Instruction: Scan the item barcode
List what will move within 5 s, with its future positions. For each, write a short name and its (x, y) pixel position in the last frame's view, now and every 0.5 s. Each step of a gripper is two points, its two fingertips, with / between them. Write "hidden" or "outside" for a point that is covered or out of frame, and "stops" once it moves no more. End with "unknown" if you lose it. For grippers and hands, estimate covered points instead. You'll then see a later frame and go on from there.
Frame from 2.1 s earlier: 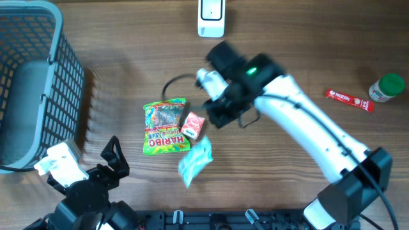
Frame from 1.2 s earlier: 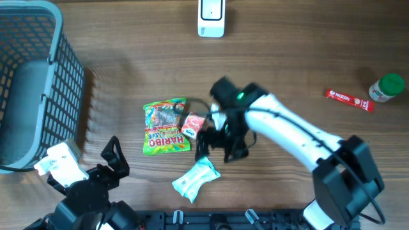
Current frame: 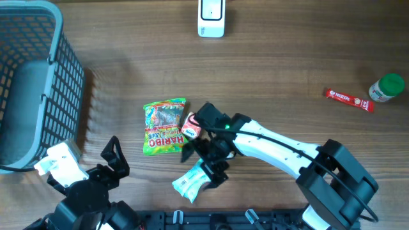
light blue wipes packet: (196, 180) (194, 178) (195, 179) (198, 167) (203, 152) (207, 124) (209, 60) (210, 10) (215, 3) stops
robot's right gripper: (183, 164)/(203, 189) (189, 159)/(202, 181) (194, 165)/(205, 182) (199, 169)/(208, 178) (200, 135)/(211, 141) (202, 121)/(208, 124) (206, 47)/(210, 49) (219, 9)/(224, 10) outside outside outside

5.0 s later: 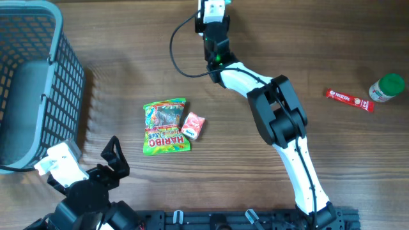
light blue wipes packet: (217, 2) (296, 22) (375, 42) (369, 53) (355, 57) stops
small red and white tissue pack: (192, 126) (192, 126) (192, 126) (192, 126) (192, 126) (192, 126) (192, 126) (193, 127) (192, 127) (192, 121) (198, 106)
robot's right gripper: outside outside (368, 33)/(374, 33) (347, 42)/(376, 43) (241, 62)/(271, 53) (193, 124)/(208, 101) (188, 135)/(197, 111) (189, 123)/(196, 107) (192, 127)/(197, 117) (198, 117)/(199, 117) (219, 117)/(219, 118)

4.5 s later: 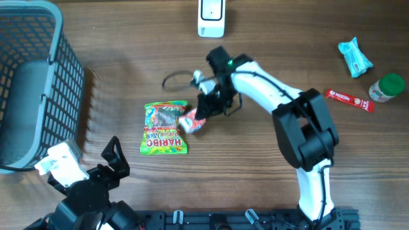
small red and white tissue pack: (192, 121) (198, 106) (204, 92) (207, 81) hidden (215, 3) (210, 6) hidden hidden hidden (344, 68)
robot's right gripper: (198, 117)/(199, 117) (219, 117)/(219, 118) (213, 102)/(213, 102) (220, 58)/(221, 58) outside (224, 4)/(224, 4) (218, 10)/(219, 10) (260, 1)/(261, 1) (345, 56)/(346, 56) (313, 46)/(346, 51) (196, 95)/(221, 91)

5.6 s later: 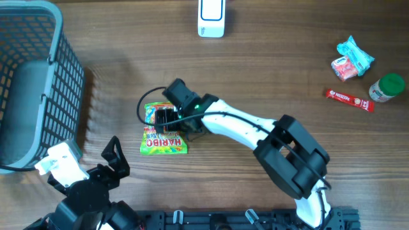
green Haribo candy bag: (164, 128) (163, 131) (177, 104) (182, 97) (200, 111) (186, 99) (172, 87) (149, 90) (145, 68) (174, 27) (190, 5)
robot's right gripper: (155, 126)/(182, 126) (160, 133)/(161, 133) (184, 102)/(184, 102) (187, 97)/(187, 97) (203, 110)/(203, 110) (205, 107)/(205, 107) (190, 78)/(190, 78) (144, 104)/(144, 104) (148, 55)/(148, 55) (194, 14)/(194, 15) outside

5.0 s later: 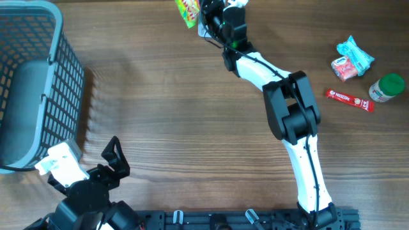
green Haribo candy bag: (190, 5) (187, 9) (189, 6) (232, 30) (284, 61) (337, 93) (345, 98) stops
robot's right gripper: outside (198, 4)/(198, 4) outside (190, 11)/(190, 11) (276, 51)/(276, 51) (349, 82)/(349, 82) (330, 39)/(359, 58) (363, 61)/(399, 82) (356, 136)/(399, 149) (335, 136)/(382, 132) (298, 118)/(334, 109)

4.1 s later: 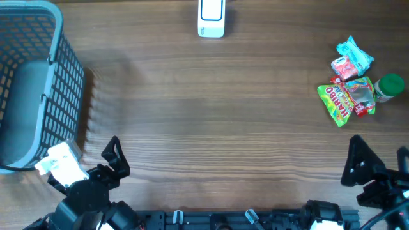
robot's left gripper: (78, 154)/(115, 140) (78, 154)/(115, 140) (78, 154)/(115, 140) (78, 154)/(115, 140) (78, 154)/(115, 140) (78, 154)/(115, 140) (77, 151)/(108, 130) (91, 130)/(125, 121) (104, 124)/(137, 121) (107, 123)/(140, 121) (108, 123)/(141, 121)
robot's right gripper: (354, 136)/(400, 147) (326, 132)/(372, 125) (298, 116)/(333, 109) (293, 117)/(324, 116) stops

